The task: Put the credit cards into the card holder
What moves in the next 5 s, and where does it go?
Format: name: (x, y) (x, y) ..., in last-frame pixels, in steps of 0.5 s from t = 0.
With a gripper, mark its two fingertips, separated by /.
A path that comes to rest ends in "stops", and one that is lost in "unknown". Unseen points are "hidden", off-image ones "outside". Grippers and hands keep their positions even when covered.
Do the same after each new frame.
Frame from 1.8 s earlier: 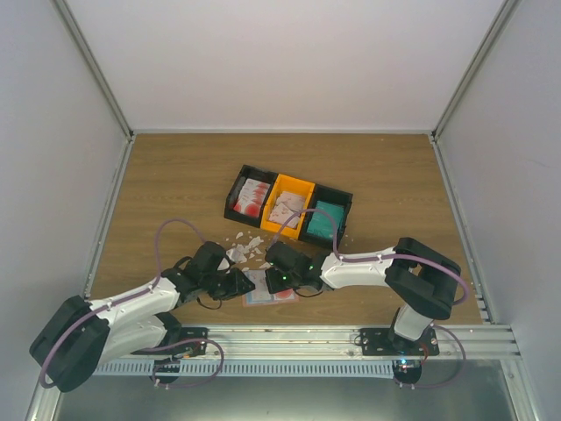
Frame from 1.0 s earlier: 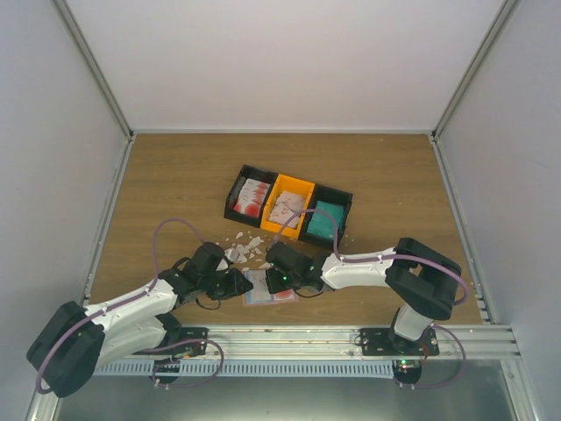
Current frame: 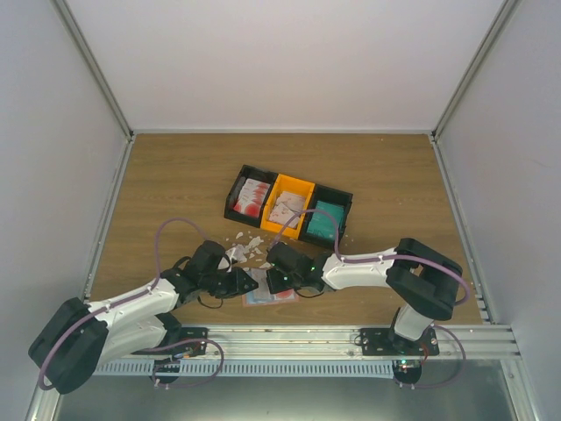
robot's left gripper: (254, 287)/(258, 285) (256, 286)/(259, 285) (262, 286)/(267, 284) (281, 282)/(293, 281) (271, 250)/(286, 249) (256, 241)/(268, 236) (261, 241)/(271, 235) (264, 239)/(273, 233) (266, 237)/(274, 232) stops
robot's right gripper: (269, 280)/(270, 280) (274, 279)/(275, 279) (278, 263)/(281, 262) (307, 236)/(320, 235) (303, 208)/(319, 203) (277, 203)/(291, 195) (277, 211)/(288, 202) (279, 213)/(286, 206) (278, 208)/(280, 207) (276, 216)/(279, 213) (279, 212)/(280, 211)

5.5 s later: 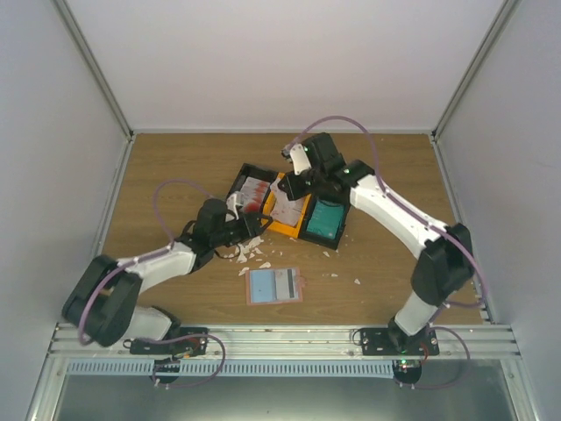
white floral credit card: (284, 196) (279, 207) (278, 213) (281, 217) (283, 220) (285, 211) (285, 200) stops
robot's left gripper: (260, 224)/(271, 219) (260, 222)/(268, 218) (275, 216)/(276, 215) (280, 217)/(280, 217) (282, 223)/(282, 223) (284, 210)/(284, 211) (283, 205)/(283, 206) (277, 209)/(278, 211) (272, 211)/(273, 214) stops
robot's right gripper: (279, 186)/(280, 186) (277, 203)/(277, 203) (278, 202)/(278, 202) (286, 191)/(292, 190) (286, 199)/(290, 193) (289, 213)/(292, 208) (286, 201)/(286, 201) (285, 195)/(285, 194) stops

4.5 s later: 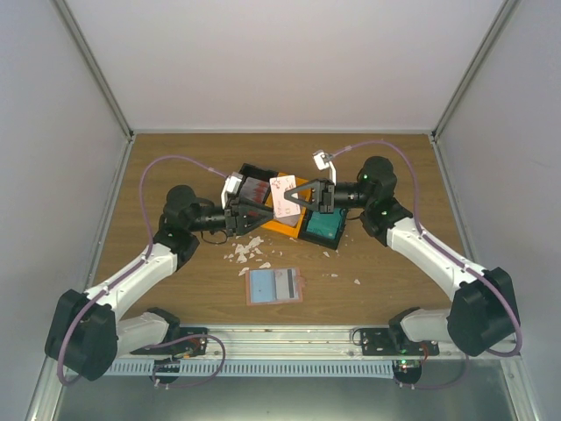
white floral credit card: (285, 196) (284, 197) (284, 198) (283, 200) (282, 201) (282, 206) (282, 207) (281, 202) (279, 195) (276, 188) (263, 183)
robot's left gripper: (271, 210)/(272, 216) (274, 213)/(274, 216) (272, 215)/(272, 220) (272, 215)/(273, 219) (273, 217)/(273, 219) (274, 223)/(274, 224) (275, 226)/(274, 227) (277, 218)/(277, 220) (283, 206)/(283, 206) (279, 198)/(279, 198) (266, 197)/(266, 197)
robot's right gripper: (285, 195)/(285, 195) (285, 196)/(285, 196) (284, 197)/(284, 196) (282, 199)/(282, 199) (282, 200)/(282, 199) (283, 206)/(283, 206) (281, 209)/(281, 208) (277, 204)/(277, 204) (284, 192)/(284, 192) (292, 190)/(293, 192) (291, 185)/(291, 185)

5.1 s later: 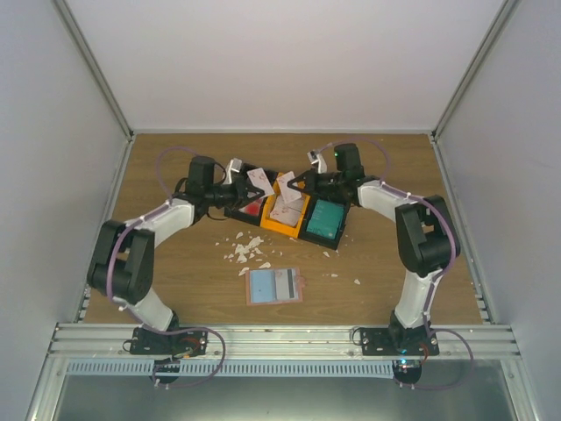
white floral credit card: (260, 182) (250, 190) (252, 198) (273, 206) (280, 214) (280, 265) (282, 279) (285, 282) (289, 286) (287, 288) (283, 287)
white floral credit card: (289, 188) (286, 205) stops
robot's left gripper: (263, 193)/(263, 193) (252, 201)/(253, 200) (253, 208)/(254, 208) (272, 220)/(272, 220) (272, 226)/(278, 226) (237, 264)/(251, 259) (243, 284)/(250, 282) (250, 288)/(252, 288) (255, 286)/(256, 285) (259, 284)/(260, 283) (260, 283)/(261, 283)
robot's right gripper: (288, 185)/(289, 185) (282, 196)/(290, 195) (285, 191)/(296, 189) (280, 205)/(286, 202) (285, 211)/(286, 211) (285, 261)/(285, 261) (285, 276)/(285, 276) (284, 282)/(284, 282) (293, 282)/(293, 283) (291, 285)/(292, 285) (288, 284)/(288, 284)

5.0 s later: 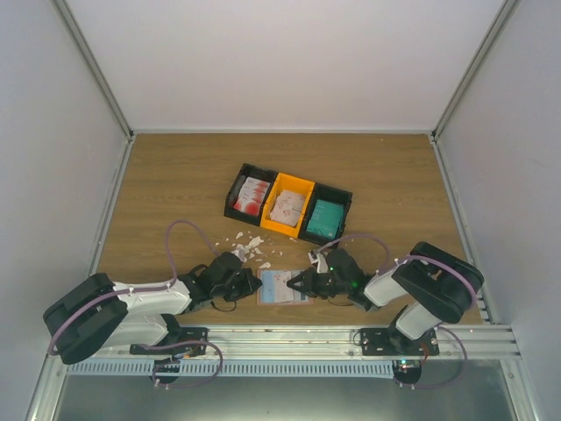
robot's left gripper: (260, 283)/(261, 283) (260, 283)/(261, 283) (262, 285)/(263, 285) (253, 292)/(258, 290) (264, 294)/(267, 293) (274, 294)/(276, 294) (276, 292)/(278, 292) (278, 290)/(279, 290) (278, 289)/(279, 289) (273, 290)/(277, 289) (255, 296)/(261, 294)
robot's right gripper: (288, 284)/(288, 284) (284, 283)/(285, 283) (284, 276)/(296, 279) (286, 279)/(294, 280) (286, 281)/(296, 280) (287, 285)/(297, 284) (288, 287)/(297, 287) (292, 287)/(300, 288) (294, 289)/(299, 289) (297, 290)/(298, 290) (294, 289)/(294, 289)

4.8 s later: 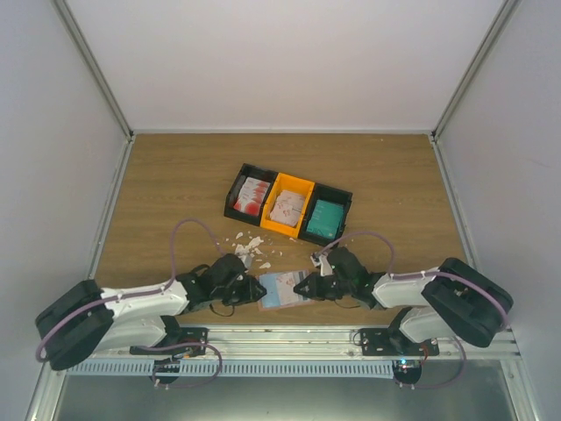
pink card holder: (285, 289) (287, 289) (288, 289) (290, 289) (290, 289) (291, 289) (294, 283) (298, 281) stops
robot's left gripper: (259, 293)/(266, 291) (259, 296)/(261, 296) (262, 296)/(263, 296) (263, 296)/(264, 296) (263, 296)/(265, 296) (263, 296)/(266, 295) (269, 293)/(272, 292) (279, 282)/(283, 281) (250, 282)/(257, 280) (254, 271)/(266, 270) (274, 268)/(284, 268)
robot's right gripper: (295, 289)/(296, 289) (292, 289)/(292, 289) (287, 290)/(287, 290) (282, 287)/(291, 287) (303, 273)/(323, 270) (315, 277)/(322, 275) (308, 268)/(310, 268) (286, 274)/(287, 274) (274, 279)/(278, 278) (278, 258)/(289, 255) (300, 269)/(306, 268)

